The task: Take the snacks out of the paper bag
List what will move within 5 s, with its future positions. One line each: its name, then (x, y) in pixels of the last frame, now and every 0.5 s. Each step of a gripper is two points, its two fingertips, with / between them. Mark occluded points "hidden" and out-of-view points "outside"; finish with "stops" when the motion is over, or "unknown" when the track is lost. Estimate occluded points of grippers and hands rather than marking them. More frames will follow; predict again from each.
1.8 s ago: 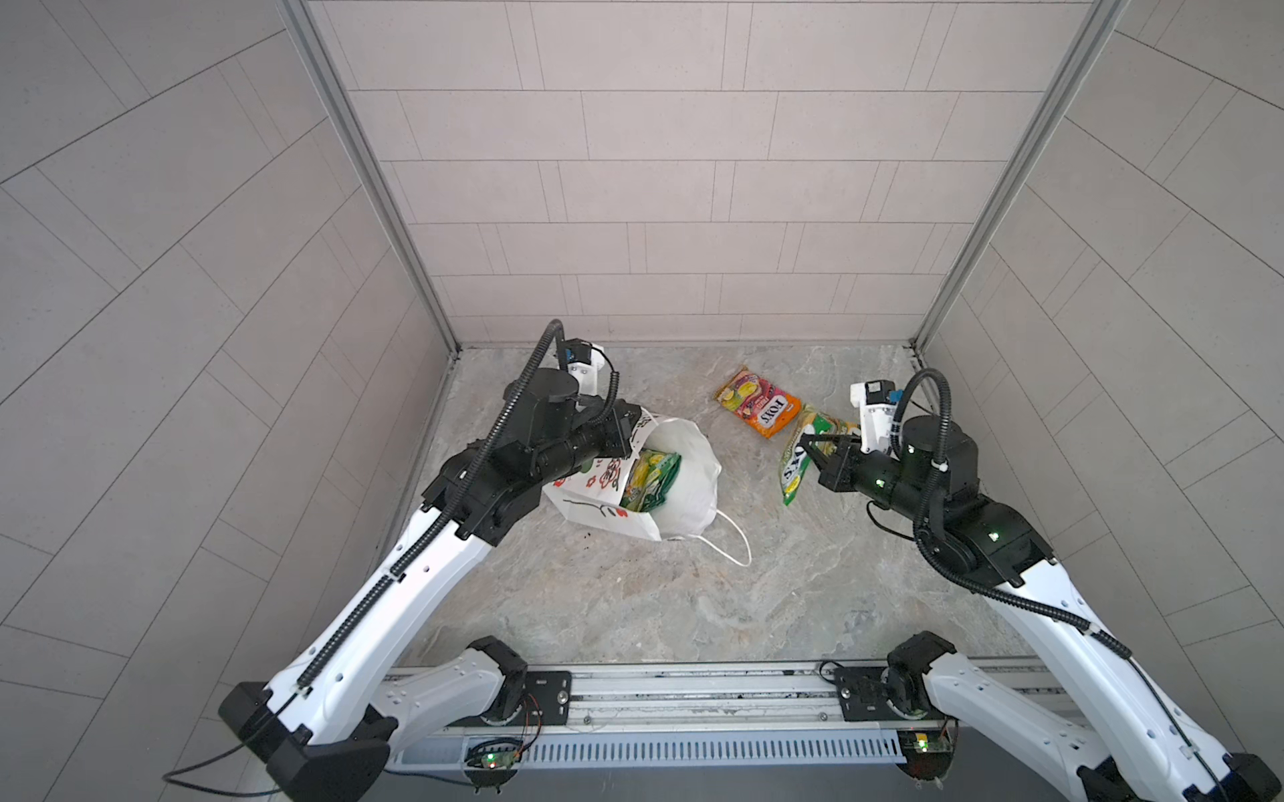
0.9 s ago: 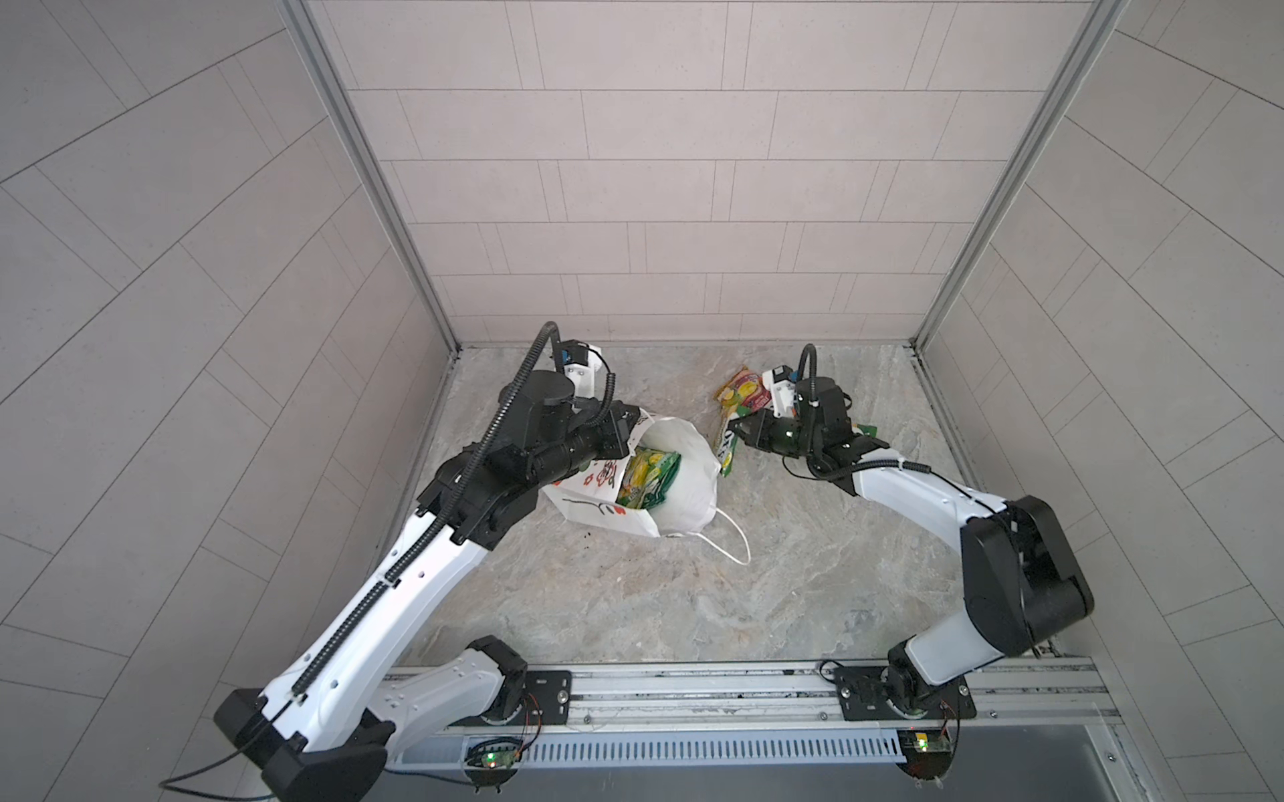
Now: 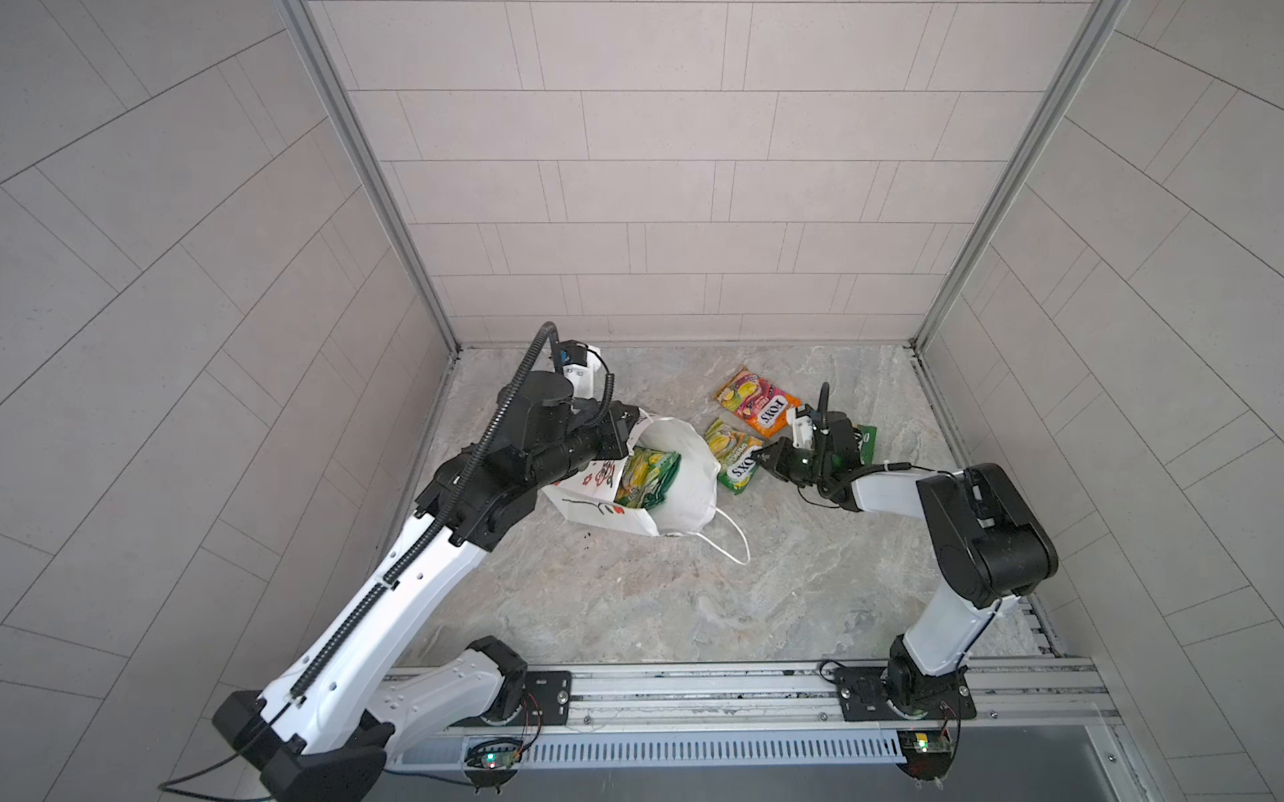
right gripper: (750, 453)/(752, 457) (756, 461)/(758, 467) (774, 441)/(784, 465) (759, 463)/(782, 498) (688, 509)/(718, 537) (661, 503)/(686, 531) (644, 496)/(663, 522) (643, 485)/(656, 510) (642, 477)/(653, 505) (635, 472)/(645, 497) (635, 472)/(641, 487)

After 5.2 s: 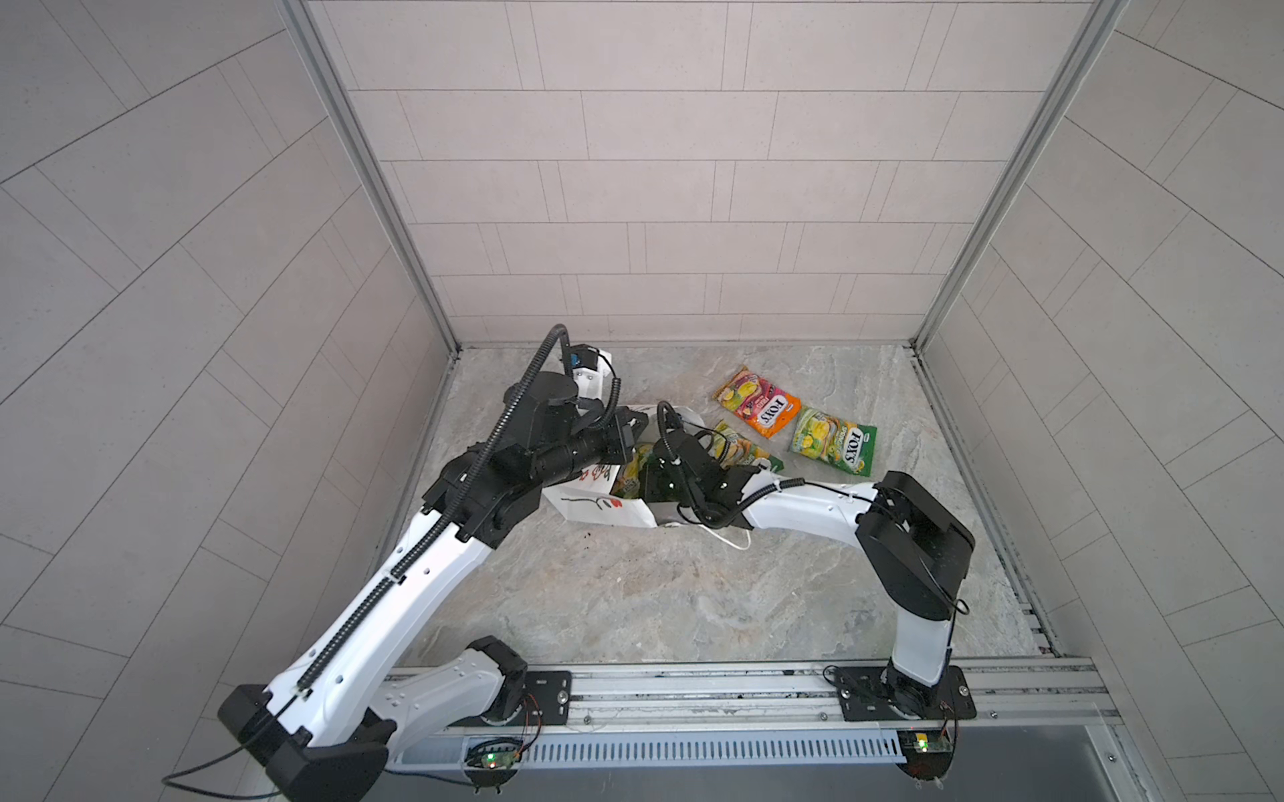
yellow-green Fox's candy packet: (632, 471) (642, 473) (662, 469) (688, 460) (741, 443) (795, 437) (821, 459) (806, 470) (802, 485) (805, 495) (810, 503)
right gripper: (638, 473)/(642, 483) (652, 470)/(655, 477) (672, 466)/(674, 472) (698, 454)/(700, 460) (749, 434)/(750, 440) (803, 432)/(803, 438) (825, 455)/(825, 461) (813, 466)/(813, 472) (818, 478)/(818, 484) (829, 489)/(829, 495) (835, 485)/(838, 502)

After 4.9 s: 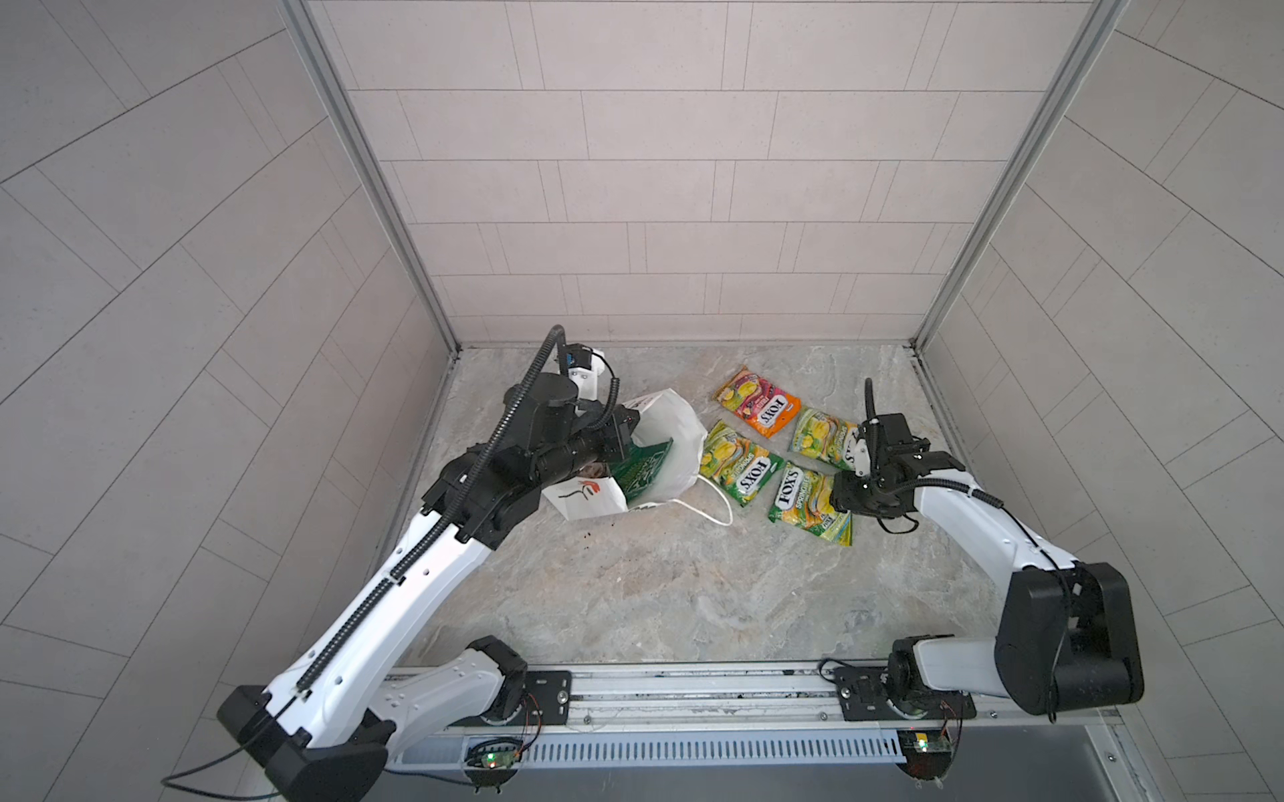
white paper bag: (624, 457) (629, 461) (635, 466) (640, 479) (640, 479) (642, 481) (642, 483) (642, 478) (642, 476) (636, 474) (629, 465)
dark green REAL crisps bag: (630, 469) (633, 471) (636, 473) (642, 483) (642, 483) (644, 485) (650, 487) hidden hidden (638, 479) (638, 471)
left gripper: (638, 409)/(640, 415) (648, 414)/(650, 421) (660, 420)/(662, 426) (667, 421)/(669, 427) (668, 421)/(670, 427) (668, 421)/(670, 427) (670, 421)/(672, 427) (672, 423)/(674, 429) (672, 423)/(674, 429) (658, 426)/(660, 432) (635, 425)/(637, 431)
right gripper: (833, 489)/(835, 503) (798, 474)/(811, 501) (728, 473)/(756, 505) (684, 491)/(714, 520) (654, 513)/(683, 537) (654, 503)/(670, 525) (652, 495)/(664, 519) (645, 488)/(656, 513) (639, 482)/(646, 498) (633, 483)/(636, 492) (626, 467)/(628, 474)

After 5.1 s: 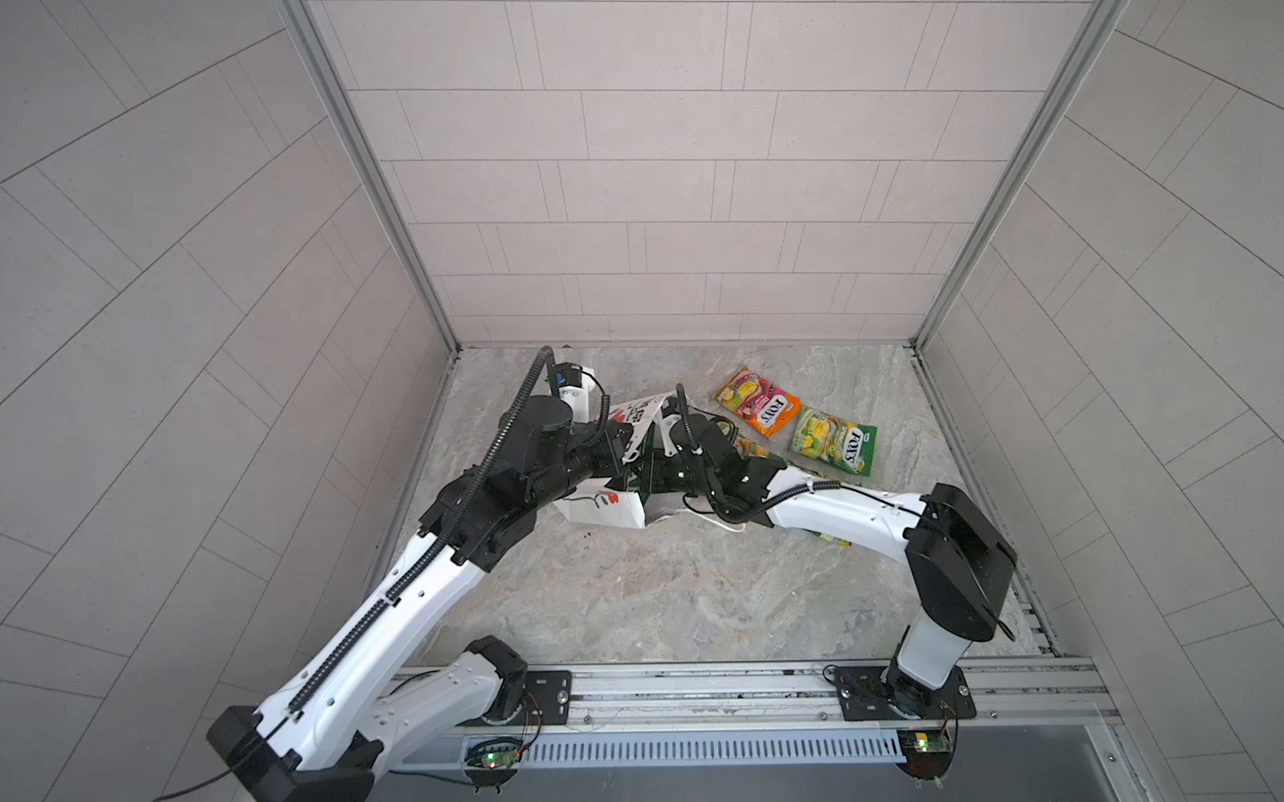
dark green REAL crisps bag: (638, 469) (646, 468) (651, 449) (650, 423) (656, 388) (669, 346) (750, 321) (849, 332) (840, 420) (827, 474) (784, 492)
left gripper: (630, 425)/(632, 431) (618, 418)/(620, 424) (609, 415)/(611, 421) (597, 413)/(599, 419) stops
right gripper: (624, 463)/(626, 469) (636, 446)/(638, 452) (643, 428)/(645, 434) (639, 401)/(641, 407) (645, 360)/(647, 366) (660, 312)/(662, 318) (745, 287)/(746, 293) (851, 298)/(851, 304) (843, 385)/(843, 391) (818, 449)/(818, 455) (780, 463)/(780, 469)

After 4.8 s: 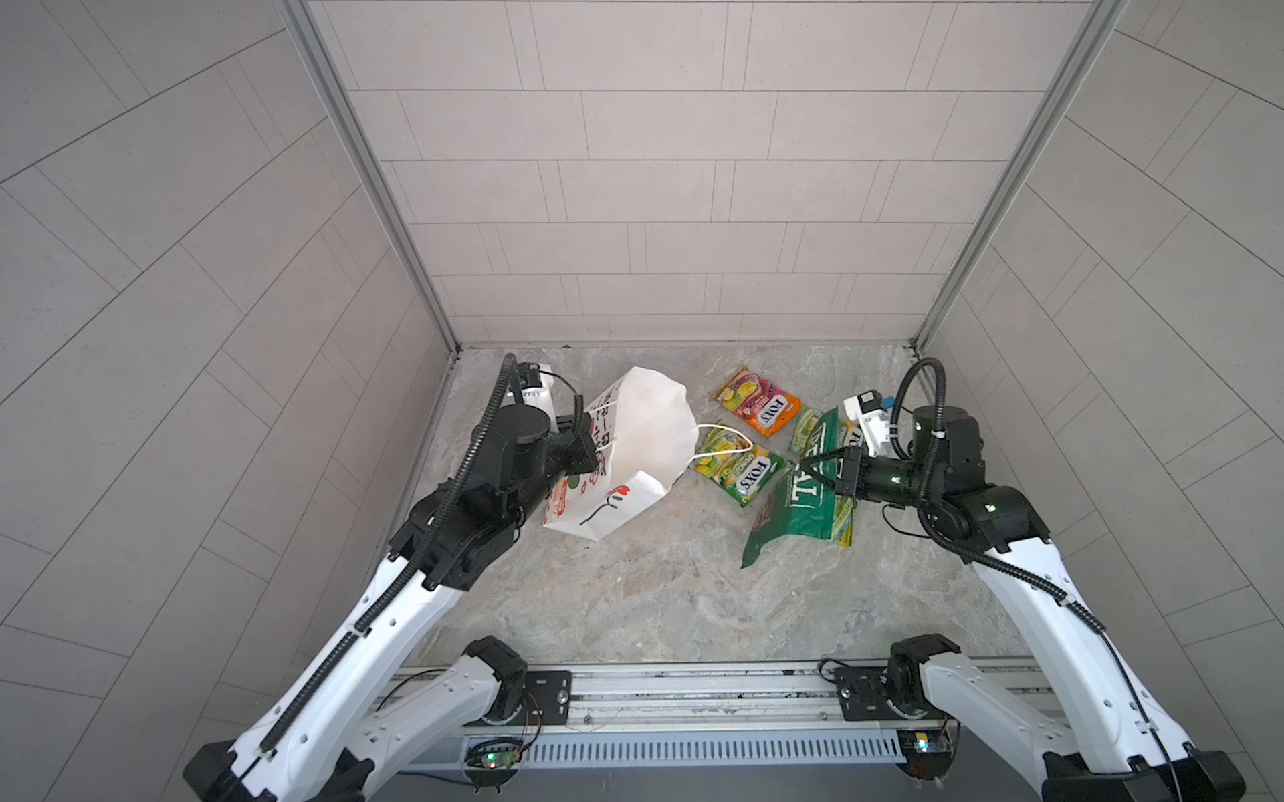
dark green REAL crisps bag: (802, 489) (755, 496) (718, 495) (710, 497) (704, 509) (724, 531) (738, 543) (745, 553) (750, 559) stops
left gripper: (590, 413)/(592, 419) (588, 413)/(590, 419) (586, 413)/(588, 419) (586, 413)/(588, 419) (586, 413)/(588, 419) (586, 413)/(588, 419) (586, 413)/(588, 419) (586, 413)/(588, 419) (587, 413)/(589, 419) (605, 407)/(608, 413) (622, 394)/(624, 400)
right gripper: (799, 461)/(799, 467) (751, 467)/(751, 473) (714, 467)/(714, 473) (702, 467)/(702, 473) (698, 485)/(698, 491) (736, 517)/(738, 523) (770, 539)/(772, 545) (786, 556)/(788, 562) (793, 566)/(797, 580) (815, 563)/(819, 585) (815, 565)/(819, 589)

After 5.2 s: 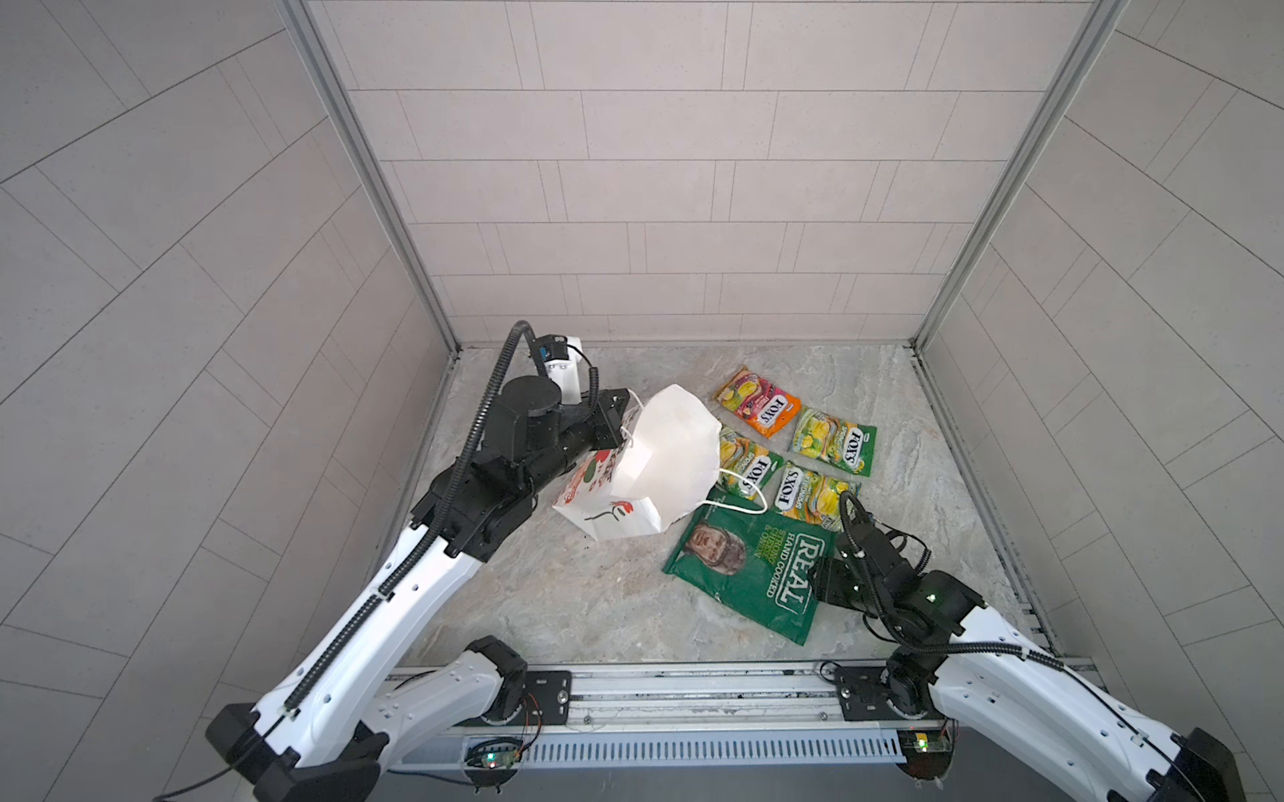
white paper bag: (642, 465) (624, 449) (630, 430) (671, 411) (687, 421) (664, 419) (655, 419) stops
left gripper: (628, 389)/(630, 395) (602, 365)/(604, 371) (618, 338)/(620, 344) (644, 323)/(646, 329) (639, 350)/(641, 356) (598, 345)/(600, 351) (563, 348)/(574, 371) (529, 365)/(549, 402) (506, 423)/(533, 458) (502, 453)/(536, 483) (506, 467)/(542, 493)
right gripper: (813, 567)/(816, 591) (816, 557)/(821, 583) (822, 538)/(826, 566) (833, 527)/(837, 555) (835, 527)/(839, 555) (835, 527)/(839, 555) (842, 511)/(842, 541) (853, 491)/(849, 524) (873, 471)/(870, 505) (875, 471)/(871, 503) (861, 467)/(857, 497)

